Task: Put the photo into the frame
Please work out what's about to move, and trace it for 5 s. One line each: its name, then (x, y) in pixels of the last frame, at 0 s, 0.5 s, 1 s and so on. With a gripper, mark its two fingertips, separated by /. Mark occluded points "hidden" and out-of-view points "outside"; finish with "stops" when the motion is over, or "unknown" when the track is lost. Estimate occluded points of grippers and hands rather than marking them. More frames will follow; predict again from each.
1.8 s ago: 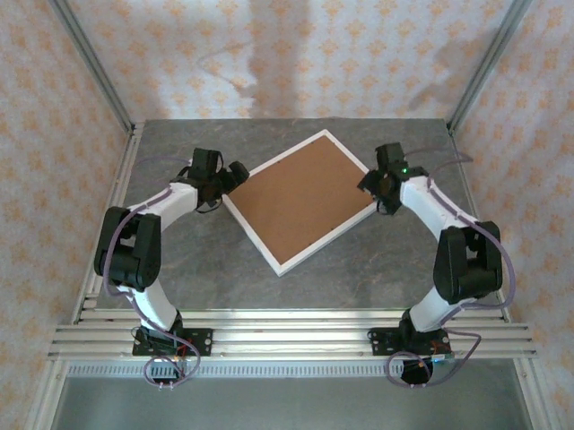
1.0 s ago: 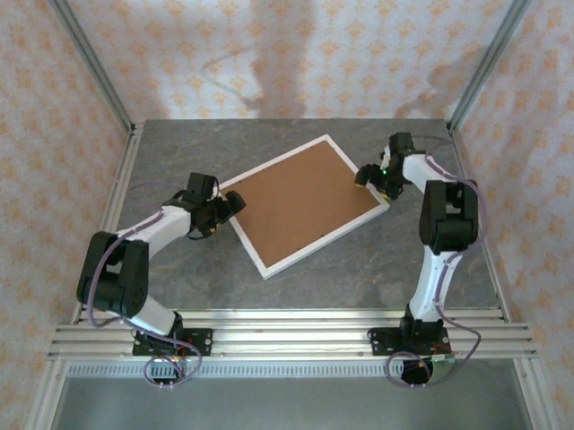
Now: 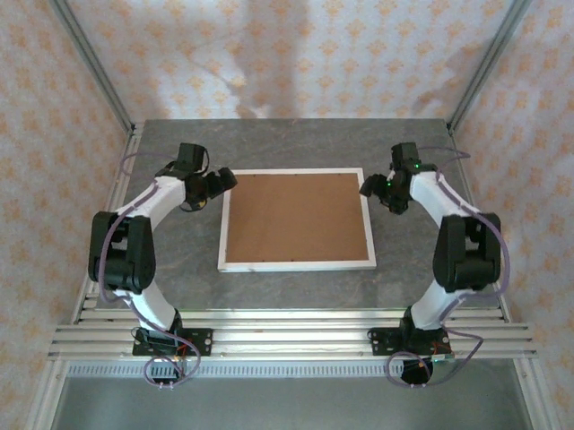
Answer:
robot's left gripper: (207, 199)/(232, 184) (204, 207)/(227, 198) (212, 200)/(232, 194) (218, 205)/(236, 200) (224, 204)/(237, 200) stops
robot's right gripper: (365, 195)/(385, 206) (366, 176)/(377, 180) (360, 185)/(372, 188) (359, 185)/(371, 188) (355, 186)/(372, 189) (351, 187)/(376, 190) (351, 187)/(376, 190) (363, 182)/(387, 186) (360, 190)/(384, 193) (359, 188)/(383, 192) (362, 185)/(386, 187)

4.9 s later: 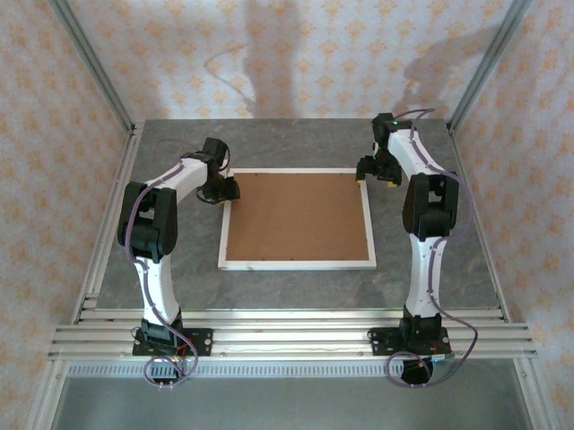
robot's left gripper: (226, 200)/(235, 198) (226, 201)/(235, 199) (226, 201)/(235, 199) (226, 201)/(235, 198) (226, 201)/(235, 198) (226, 201)/(235, 198) (224, 200)/(234, 198) (223, 200)/(232, 198) (221, 201)/(232, 199) (198, 185)/(217, 178) (194, 193)/(214, 185)
robot's right gripper: (363, 182)/(387, 185) (358, 187)/(382, 190) (358, 187)/(382, 190) (367, 211)/(394, 215) (372, 242)/(398, 248) (365, 244)/(391, 249) (358, 245)/(389, 250) (356, 246)/(387, 252) (358, 236)/(388, 242) (356, 206)/(379, 210) (360, 211)/(366, 212)

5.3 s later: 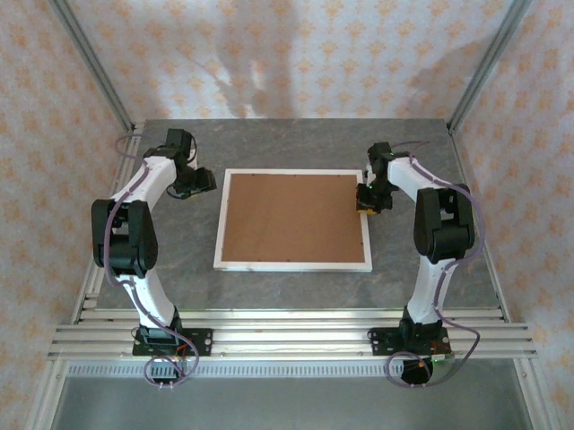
robot's left gripper: (197, 193)/(211, 188) (205, 204)/(219, 201) (208, 205)/(222, 202) (213, 204)/(227, 201) (216, 206)/(230, 203) (222, 206)/(235, 203) (218, 203)/(240, 200) (196, 235)/(221, 230) (195, 251)/(219, 245) (199, 255)/(223, 249) (205, 256)/(228, 251)

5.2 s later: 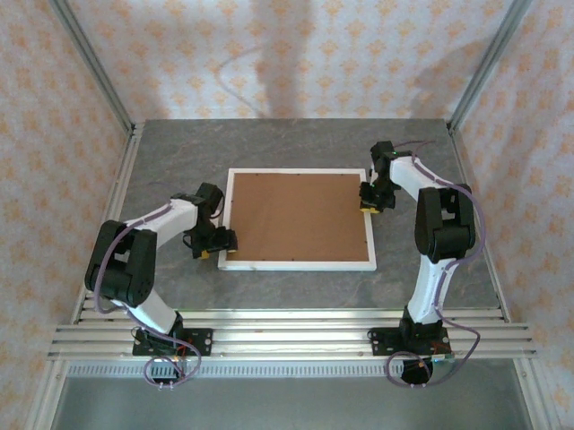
white picture frame: (297, 218) (298, 217) (298, 217) (298, 217) (298, 216) (296, 212) (293, 200) (294, 200) (295, 204) (298, 212) (314, 208)
robot's left gripper: (210, 257)/(233, 252) (209, 254)/(233, 251) (203, 218)/(228, 211) (210, 209)/(234, 203) (211, 210)/(234, 204) (217, 220)/(239, 213) (217, 185)/(240, 175) (223, 159)/(247, 150) (226, 170)/(249, 161) (221, 194)/(244, 184) (242, 232)/(265, 220)
robot's right gripper: (364, 210)/(369, 211) (365, 209)/(370, 210) (365, 209)/(369, 210) (365, 209)/(369, 210) (365, 209)/(369, 210) (361, 195)/(365, 196) (356, 176)/(379, 183) (338, 236)/(366, 252) (328, 226)/(347, 250) (329, 221)/(350, 243) (337, 188)/(362, 205)

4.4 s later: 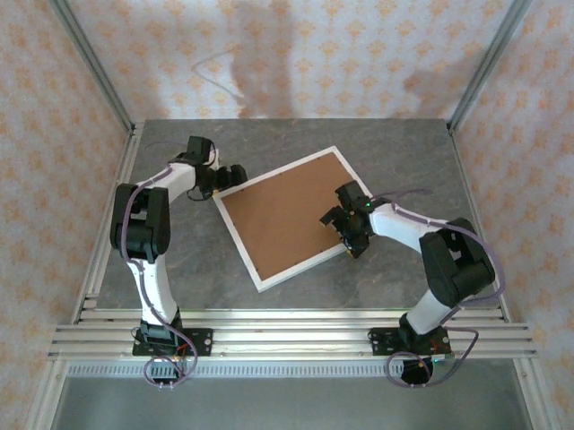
white picture frame: (295, 213) (311, 209) (320, 206) (320, 206) (320, 206) (316, 203) (315, 197) (317, 194) (318, 191) (322, 186) (323, 184)
robot's left gripper: (222, 191)/(245, 181) (237, 222)/(261, 211) (228, 224)/(249, 206) (215, 214)/(233, 194) (213, 223)/(230, 202) (212, 227)/(229, 206) (227, 233)/(241, 211) (238, 221)/(245, 204) (243, 202)/(246, 195) (246, 196)/(248, 190) (246, 196)/(249, 189)
robot's right gripper: (327, 225)/(348, 247) (338, 193)/(361, 211) (315, 184)/(345, 184) (268, 263)/(284, 236) (271, 266)/(281, 237) (271, 248)/(271, 248) (262, 232)/(262, 232) (261, 233)/(261, 233) (252, 230)/(262, 218) (265, 236)/(279, 211) (282, 224)/(289, 211)

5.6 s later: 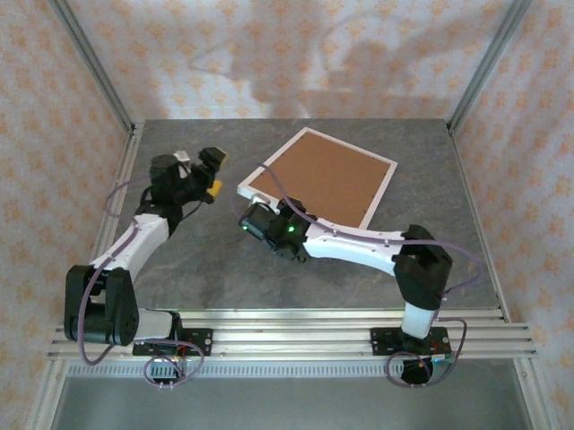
white picture frame: (324, 181) (312, 162) (336, 146) (388, 154) (407, 173) (400, 183) (390, 188) (383, 192) stops
robot's left gripper: (220, 181)/(226, 156) (192, 192)/(196, 165) (205, 198)/(211, 171) (237, 188)/(247, 164) (261, 184)/(273, 161) (263, 185)/(276, 162) (265, 191)/(278, 168) (267, 203)/(283, 182) (259, 202)/(276, 181) (221, 193)/(237, 171) (217, 211)/(236, 189)
robot's right gripper: (288, 208)/(291, 202) (262, 172)/(267, 166) (314, 152)/(323, 149) (405, 172)/(413, 176) (421, 205)/(425, 211) (413, 237)/(415, 243) (404, 240)/(405, 246) (399, 244)/(402, 255) (377, 215)/(399, 233) (322, 203)/(346, 202) (322, 201)/(334, 198)

